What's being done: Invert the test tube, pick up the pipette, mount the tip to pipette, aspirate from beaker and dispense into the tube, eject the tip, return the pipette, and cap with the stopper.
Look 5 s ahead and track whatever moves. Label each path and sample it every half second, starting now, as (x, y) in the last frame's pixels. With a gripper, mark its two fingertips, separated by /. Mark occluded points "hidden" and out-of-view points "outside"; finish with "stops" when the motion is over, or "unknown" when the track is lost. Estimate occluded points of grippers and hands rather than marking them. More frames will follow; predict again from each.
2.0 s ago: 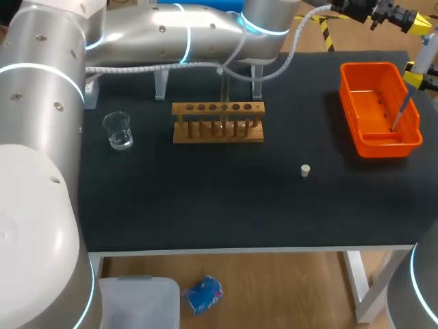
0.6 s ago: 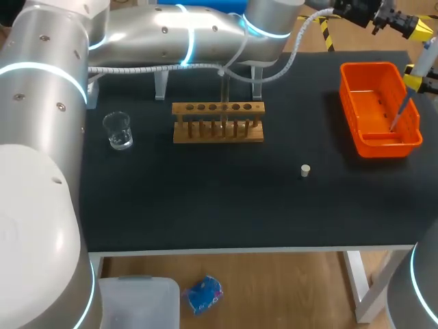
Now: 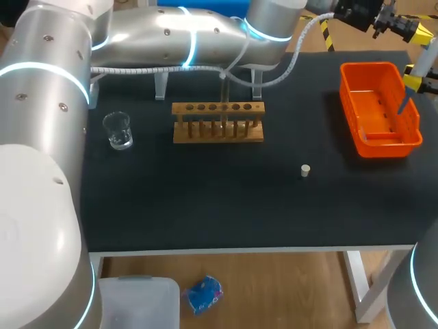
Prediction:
robot's left gripper: (433, 39)/(433, 39) (436, 20)/(436, 20) (437, 13)/(437, 13) outside/(435, 19) (434, 4)/(428, 28) (393, 34)/(387, 58) (376, 62)/(375, 89) (331, 76)/(332, 104) (289, 92)/(292, 119) (278, 110)/(285, 137) (278, 110)/(285, 137)

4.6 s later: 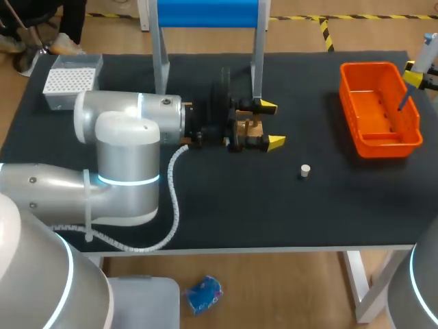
grey and blue pipette: (421, 66) (419, 65) (383, 85) (348, 105) (338, 114) (297, 131) (289, 129) (282, 126) (274, 124) stops
robot's left gripper: (278, 110)/(285, 138) (277, 110)/(285, 138) (278, 110)/(286, 137) (278, 110)/(286, 137) (278, 110)/(286, 137) (278, 110)/(286, 138) (278, 110)/(286, 138) (278, 110)/(286, 138) (278, 110)/(285, 138) (279, 115)/(284, 133) (280, 118)/(282, 126)
robot's right gripper: (401, 73)/(402, 66) (399, 73)/(399, 66) (358, 105)/(357, 98) (328, 119)/(326, 112) (319, 130)/(317, 123) (280, 148)/(277, 140) (265, 140)/(263, 132) (259, 140)/(257, 132) stops

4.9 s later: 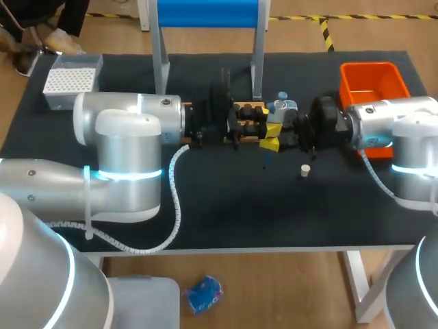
grey and blue pipette: (275, 126) (276, 128) (276, 128) (276, 128) (276, 128) (256, 122) (227, 116) (203, 114) (193, 113) stops
robot's left gripper: (280, 118)/(282, 126) (281, 120)/(283, 127) (281, 120)/(283, 127) (281, 120)/(283, 127) (281, 120)/(283, 127) (264, 113)/(267, 121) (212, 98)/(216, 105) (195, 103)/(200, 110) stops
robot's right gripper: (258, 142)/(255, 134) (260, 148)/(253, 125) (261, 150)/(253, 121) (290, 143)/(283, 113) (308, 142)/(302, 111) (308, 142)/(302, 111) (308, 142)/(302, 111) (308, 142)/(302, 111) (305, 106)/(305, 78) (278, 49)/(285, 25) (248, 36)/(255, 16)

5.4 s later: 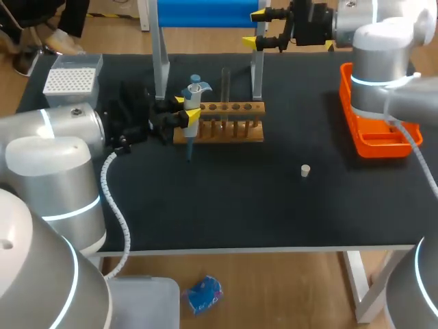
grey and blue pipette: (193, 113) (184, 102) (180, 80) (176, 56) (172, 37) hidden hidden hidden hidden hidden hidden
robot's left gripper: (194, 103)/(199, 110) (190, 97)/(195, 104) (174, 52)/(181, 57) (172, 27)/(179, 31) (173, 27)/(180, 31) (155, 11)/(163, 15) (161, 13)/(170, 15) (160, 11)/(169, 13) (165, 11)/(174, 12) (167, 9)/(176, 11) (166, 14)/(175, 15)

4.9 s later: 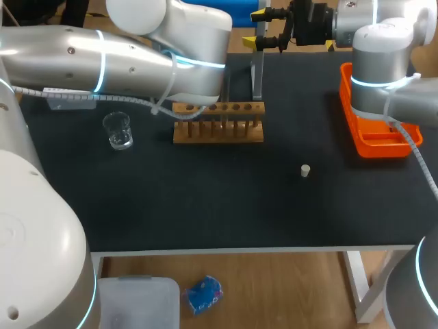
robot's left gripper: (166, 13)/(175, 14) (167, 14)/(176, 15) (165, 10)/(174, 11) (165, 9)/(174, 10) (166, 14)/(175, 15) (163, 19)/(181, 20) (156, 9)/(188, 12) outside outside/(193, 15) outside/(184, 19) (178, 31)/(194, 57)

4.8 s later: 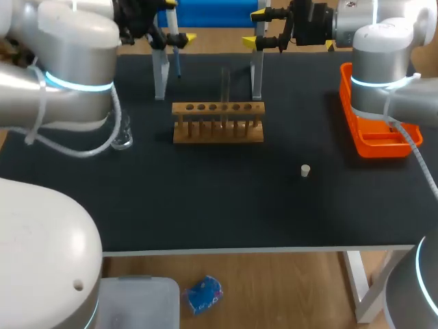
robot's left gripper: (177, 8)/(193, 36) (178, 53)/(192, 78) (184, 58)/(199, 82) (186, 62)/(201, 85) stops
robot's right gripper: (241, 40)/(248, 19) (241, 40)/(248, 19) (241, 40)/(248, 19) (241, 40)/(248, 19) (249, 46)/(256, 26) (284, 99)/(289, 80) (294, 114)/(299, 95) (293, 136)/(296, 115) (304, 168)/(306, 145) (302, 180)/(304, 155) (302, 180)/(304, 159)

